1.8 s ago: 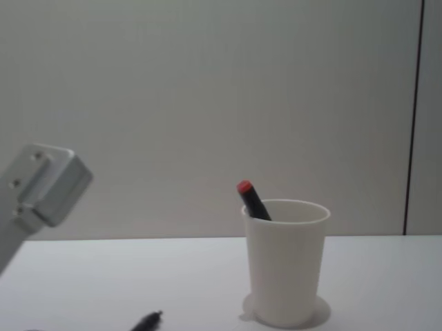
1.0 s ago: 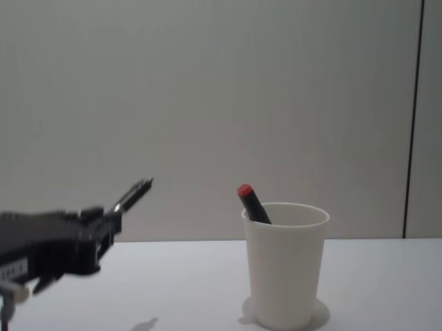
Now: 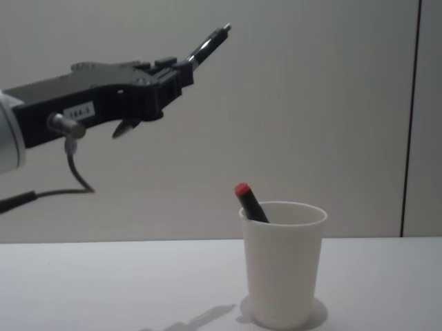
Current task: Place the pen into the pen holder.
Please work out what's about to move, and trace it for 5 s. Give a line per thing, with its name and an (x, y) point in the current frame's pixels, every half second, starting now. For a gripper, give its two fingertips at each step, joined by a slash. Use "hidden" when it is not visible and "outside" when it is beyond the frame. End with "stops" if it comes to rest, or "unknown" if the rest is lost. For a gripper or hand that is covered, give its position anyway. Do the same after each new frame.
black retractable pen: (171, 81) (184, 63) (187, 58) stops
left gripper: (173, 66)/(189, 72) (186, 49)/(200, 55) (189, 43)/(204, 49) stops
right gripper: outside outside (435, 112)/(441, 169) (378, 90)/(398, 148) (321, 67)/(353, 126) (307, 47)/(340, 110) (314, 23)/(342, 87) (288, 29)/(318, 93) (254, 41)/(287, 106) (232, 35)/(265, 105) (221, 14)/(252, 91)

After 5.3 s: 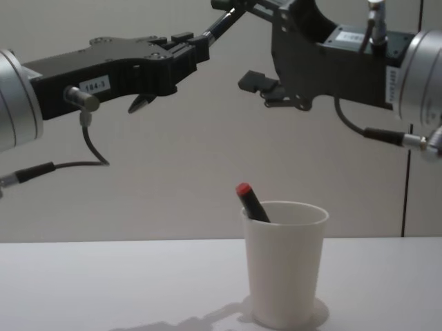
black retractable pen: (189, 57) (189, 57) (189, 57) (189, 57) (189, 57) (189, 56) (189, 56) (189, 57) (190, 57) (190, 58) (209, 58)
left gripper: (191, 41)/(205, 48) (191, 41)/(205, 48) (191, 41)/(205, 48) (191, 41)/(205, 48) (191, 41)/(205, 48) (191, 42)/(206, 48) (191, 42)/(206, 49) (191, 43)/(206, 50) (186, 41)/(213, 49) (175, 39)/(225, 52) (168, 39)/(232, 54)
right gripper: (214, 3)/(242, 83) (207, 1)/(232, 76) (200, 0)/(224, 70) (197, 0)/(221, 69) (195, 2)/(217, 63) (200, 14)/(213, 49) (203, 22)/(212, 41) (204, 23)/(212, 41) (205, 24)/(213, 43) (204, 25)/(213, 43) (220, 24)/(229, 42)

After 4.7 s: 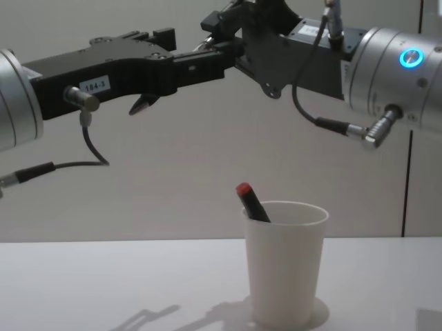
black retractable pen: (190, 58) (222, 59) (278, 50) (336, 40) (363, 44) (348, 57) (326, 83) (339, 83) (326, 95) (311, 121) (292, 151)
right gripper: (204, 24)/(212, 43) (231, 24)/(240, 42) (284, 16)/(294, 31) (339, 6)/(351, 19) (364, 7)/(377, 16) (347, 17)/(361, 25) (318, 44)/(335, 48) (327, 47)/(345, 49) (312, 62)/(330, 60) (296, 91)/(314, 87) (275, 121)/(294, 116)

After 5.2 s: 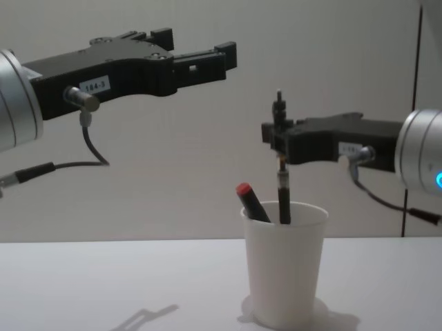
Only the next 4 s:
black retractable pen: (282, 164) (278, 243) (280, 250) stops
left gripper: (167, 39)/(232, 54) (167, 39)/(232, 54) (167, 39)/(232, 54) (167, 39)/(232, 54) (167, 45)/(232, 61) (165, 71)/(230, 88) (161, 120)/(225, 139) (157, 145)/(221, 166) (156, 148)/(221, 168)
right gripper: (265, 132)/(284, 128) (252, 152)/(276, 145) (237, 161)/(284, 146) (262, 121)/(320, 106) (315, 96)/(377, 83) (359, 116)/(422, 104) (378, 173)/(440, 163) (381, 182)/(441, 173) (381, 182)/(441, 173)

